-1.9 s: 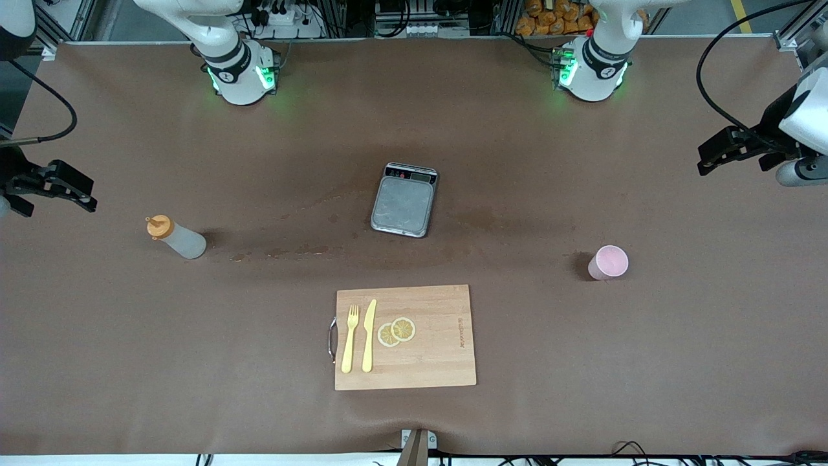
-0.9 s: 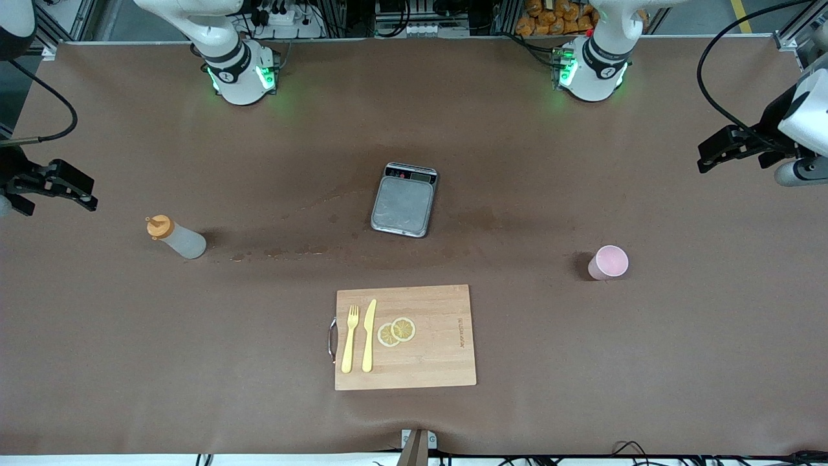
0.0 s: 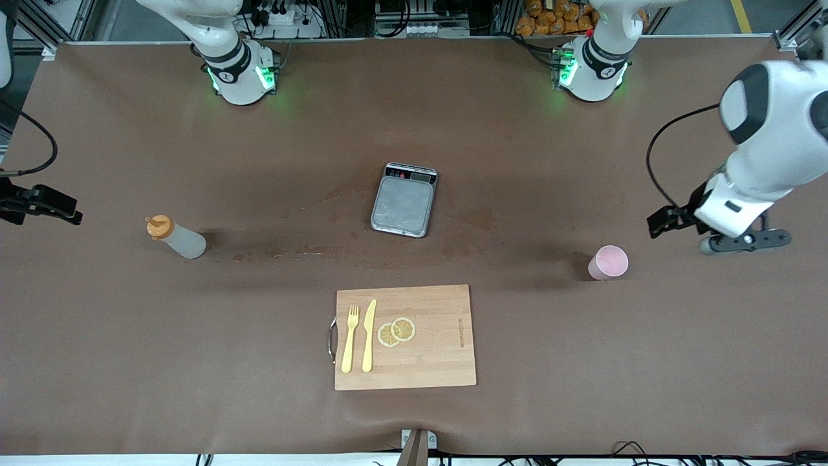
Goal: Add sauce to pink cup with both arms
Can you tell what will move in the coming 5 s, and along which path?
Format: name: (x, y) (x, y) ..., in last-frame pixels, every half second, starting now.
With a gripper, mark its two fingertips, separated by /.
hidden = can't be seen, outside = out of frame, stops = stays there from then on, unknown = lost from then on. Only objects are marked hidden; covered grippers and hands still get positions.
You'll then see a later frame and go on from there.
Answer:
pink cup: (608, 263) (608, 263) (608, 263) (608, 263) (608, 263) (604, 265) (566, 255) (519, 240) (453, 214) (424, 204) (400, 197)
robot's left gripper: (652, 236)/(695, 232) (617, 264)/(653, 261) (613, 268)/(648, 264) (609, 267)/(641, 263) (618, 267)/(627, 266) (623, 267)/(624, 267) (593, 261)/(595, 261) (532, 243)/(533, 243) (461, 209)/(462, 209) (424, 186)/(426, 186) (411, 192)/(412, 191)
robot's right gripper: (25, 220)/(78, 220) (44, 232)/(88, 236) (66, 243)/(101, 250) (91, 238)/(115, 250) (130, 221)/(145, 245) (147, 220)/(154, 248) (150, 224)/(152, 254) (157, 223)/(160, 253) (169, 221)/(174, 251) (181, 220)/(188, 249) (187, 215)/(196, 243)

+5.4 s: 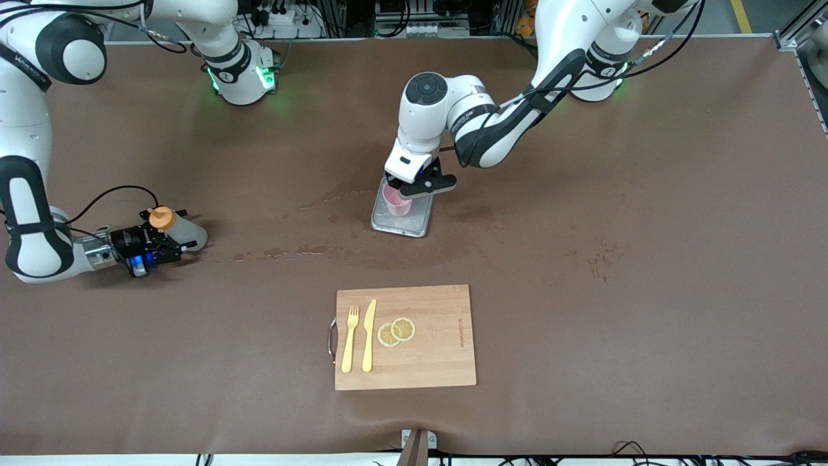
sauce bottle with orange cap: (180, 229) (180, 225) (179, 228) (182, 231) (197, 228) (221, 219) (263, 212) (294, 205) (307, 203) (319, 200) (327, 197)
robot's left gripper: (409, 193)/(410, 193) (409, 195)/(410, 194) (407, 202)/(431, 195) (416, 208)/(453, 195) (492, 235)/(535, 225) (584, 255)/(632, 250) (626, 240)/(676, 234) (680, 211)/(737, 212) (707, 193)/(763, 195) (701, 182)/(755, 184) (699, 177)/(753, 179)
robot's right gripper: (187, 212)/(196, 241) (192, 215)/(198, 233) (190, 217)/(195, 231) (193, 218)/(201, 234) (208, 215)/(218, 232) (217, 207)/(228, 223) (261, 197)/(269, 214) (283, 191)/(288, 208) (296, 185)/(299, 202) (304, 178)/(305, 195) (299, 172)/(299, 189)

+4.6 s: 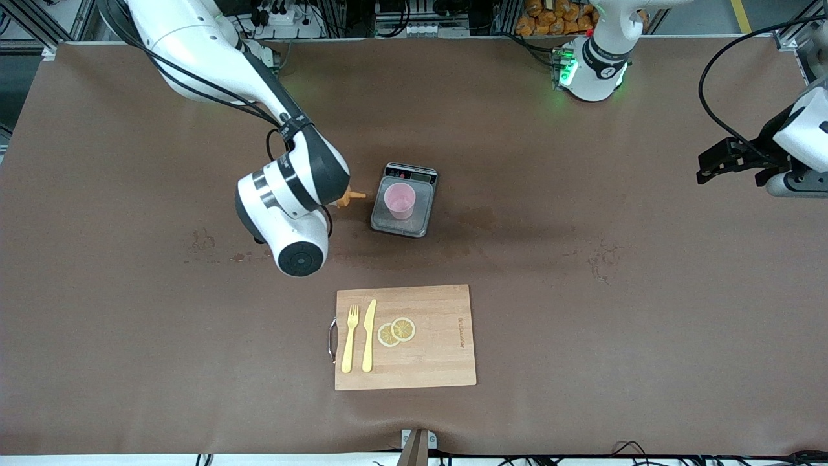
sauce bottle with orange cap: (321, 199) (328, 196) (323, 196) (301, 199) (277, 201) (252, 202) (228, 203) (204, 204) (186, 207) (180, 214) (182, 221)
robot's right gripper: (304, 177)/(304, 193) (299, 171)/(299, 188) (298, 170)/(297, 186) (290, 176)/(291, 190) (257, 188)/(263, 202) (240, 188)/(250, 202) (206, 189)/(219, 204) (202, 189)/(215, 203) (196, 196)/(208, 209) (190, 204)/(200, 216) (196, 212)/(204, 223)

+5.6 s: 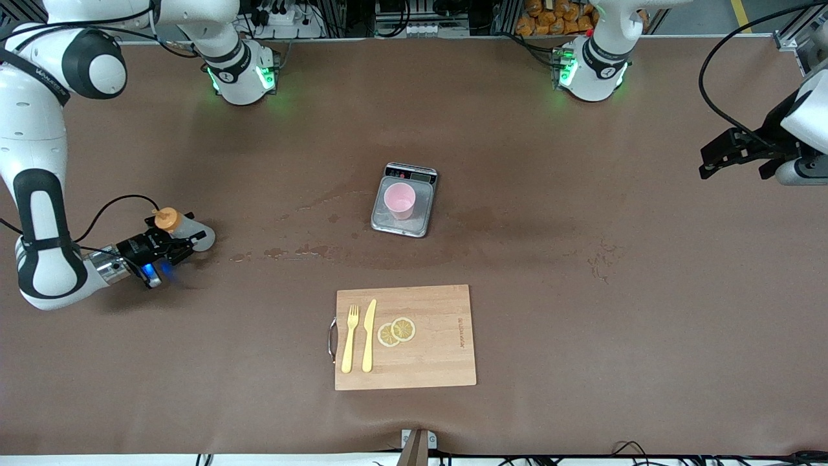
robot's left gripper: (704, 175)/(759, 175) (703, 168)/(757, 167) (705, 164)/(760, 162) (699, 159)/(754, 155) (700, 159)/(755, 156) (702, 159)/(757, 156) stops
robot's right gripper: (194, 214)/(205, 231) (182, 212)/(199, 237) (142, 212)/(159, 238) (121, 207)/(139, 233) (122, 203)/(149, 224) (105, 202)/(141, 215) (123, 208)/(164, 217) (128, 198)/(172, 203) (96, 211)/(146, 215) (85, 203)/(143, 206) (62, 206)/(116, 207)

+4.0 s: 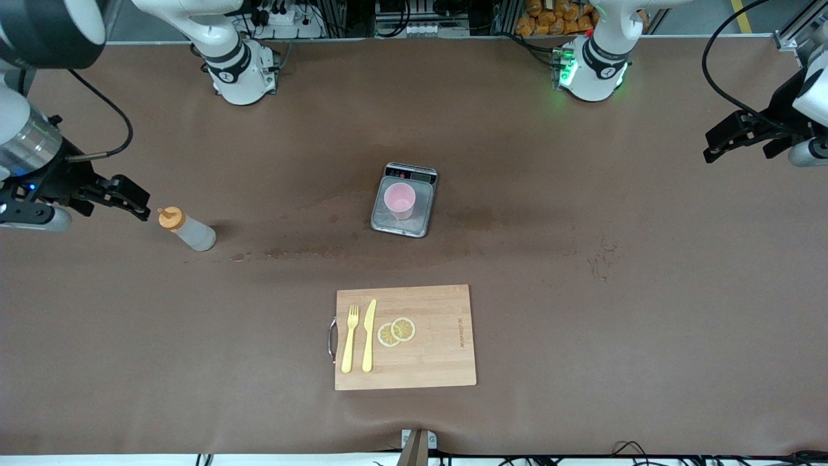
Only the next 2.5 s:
robot's right gripper: (93, 211)/(145, 215) (85, 203)/(142, 206) (63, 206)/(116, 206) (71, 207)/(124, 206) (74, 198)/(126, 198) (64, 194)/(117, 194)

